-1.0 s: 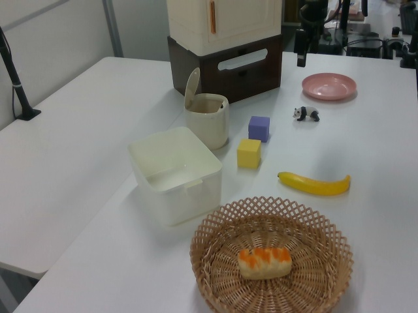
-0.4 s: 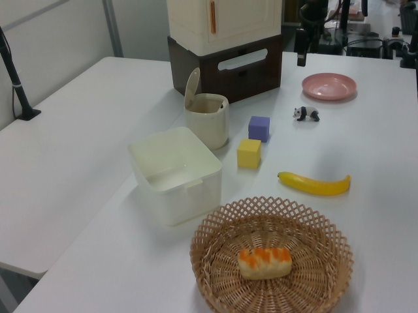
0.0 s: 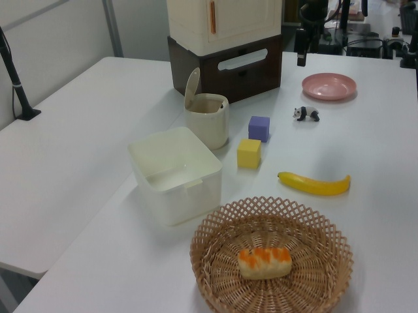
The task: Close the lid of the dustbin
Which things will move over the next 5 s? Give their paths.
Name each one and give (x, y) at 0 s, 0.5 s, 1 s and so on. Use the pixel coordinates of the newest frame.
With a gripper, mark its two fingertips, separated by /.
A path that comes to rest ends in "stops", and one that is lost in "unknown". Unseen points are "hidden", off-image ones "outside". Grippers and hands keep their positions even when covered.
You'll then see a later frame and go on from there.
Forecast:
gripper: (314, 54)/(302, 66) (314, 54)/(302, 66) (313, 54)/(303, 66) (312, 55)/(304, 67) (308, 64)/(307, 65) (307, 64)/(307, 65) (275, 62)/(275, 62) (232, 61)/(232, 61) (199, 54)/(199, 54) (186, 63)/(186, 63) (188, 68)/(188, 68)

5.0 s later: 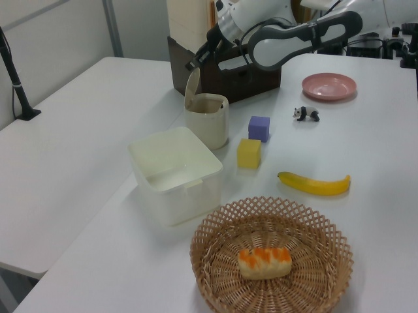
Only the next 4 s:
cream dustbin lid: (192, 88) (199, 91) (204, 97) (207, 103) stops
gripper: (188, 68)/(188, 68) (198, 81)/(198, 82) (206, 89)/(205, 90) (209, 102)/(209, 102) (209, 99)/(209, 99) (231, 70)/(231, 70) (284, 67)/(284, 67) (305, 66)/(302, 71) (312, 57)/(306, 70)

